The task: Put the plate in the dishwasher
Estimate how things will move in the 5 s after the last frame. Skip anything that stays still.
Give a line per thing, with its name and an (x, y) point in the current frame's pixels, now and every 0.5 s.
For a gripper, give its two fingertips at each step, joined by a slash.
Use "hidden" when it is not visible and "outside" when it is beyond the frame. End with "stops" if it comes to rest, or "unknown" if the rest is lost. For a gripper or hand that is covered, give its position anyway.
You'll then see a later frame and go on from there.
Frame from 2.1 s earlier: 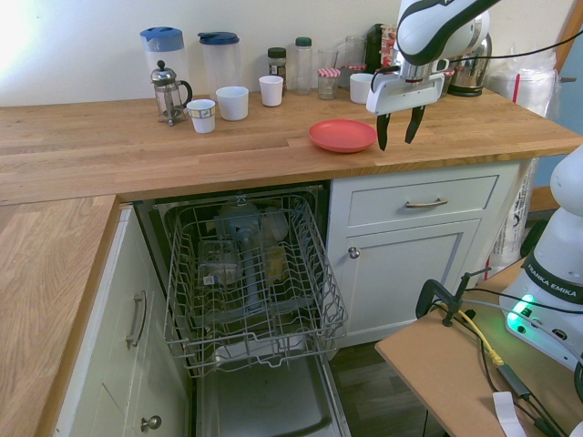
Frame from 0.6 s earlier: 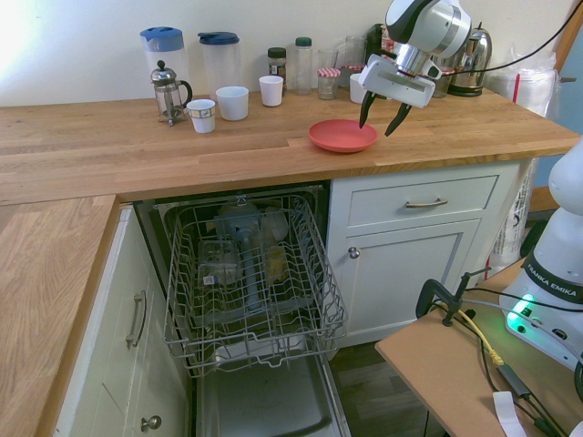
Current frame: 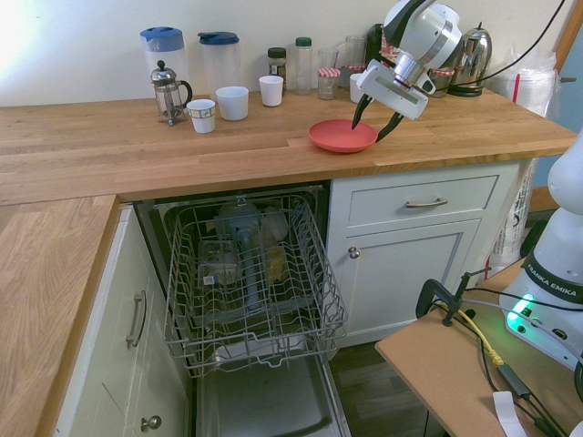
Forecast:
red plate: (343, 136) (343, 136) (339, 136) (333, 136) (328, 125) (325, 95) (307, 74) (282, 69) (257, 54) (218, 72) (192, 94)
robot gripper: (353, 129)/(376, 142) (354, 131)/(374, 140) (356, 134)/(368, 140) (358, 137)/(362, 139) (355, 123)/(358, 124) (354, 86)/(357, 87) (334, 52)/(337, 52) (302, 36)/(303, 35) (269, 17)/(270, 16) (223, 40)/(224, 38) (194, 67)/(194, 64)

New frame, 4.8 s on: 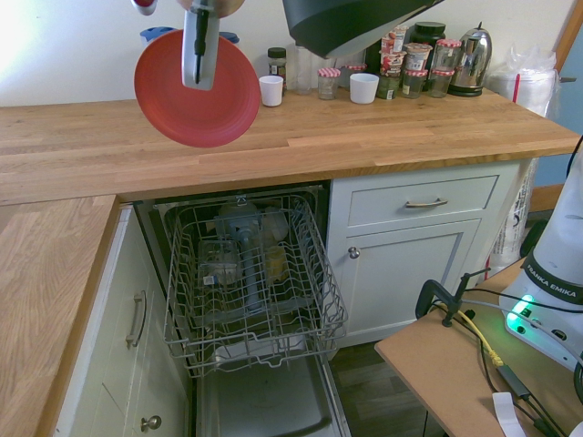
red plate: (198, 87) (184, 103) (184, 115) (196, 176) (208, 225) (215, 252) (217, 264) (216, 273) (216, 281) (216, 286) (217, 291)
robot gripper: (200, 60)/(201, 57) (183, 76)/(184, 74) (182, 90)/(183, 87) (190, 158)/(191, 156) (200, 214)/(201, 211) (206, 245)/(207, 242) (207, 260)/(208, 257) (205, 270)/(206, 267) (204, 280)/(205, 278) (205, 287)/(206, 284) (207, 292)/(208, 289)

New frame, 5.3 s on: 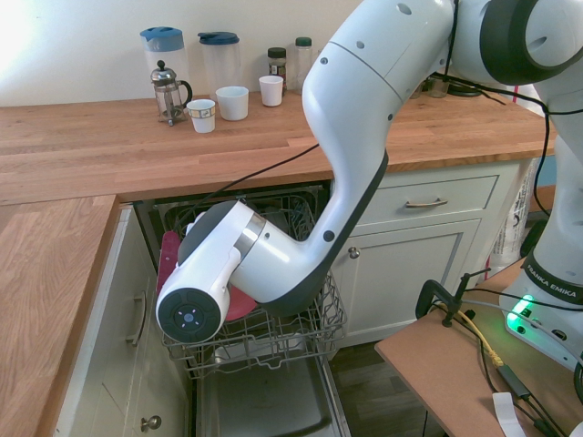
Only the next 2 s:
red plate: (220, 292) (221, 299) (221, 300) (222, 302) (223, 305)
robot gripper: (210, 293)/(211, 290) (214, 304)/(215, 301) (214, 305)/(215, 302) (213, 310)/(215, 298) (213, 317)/(216, 294)

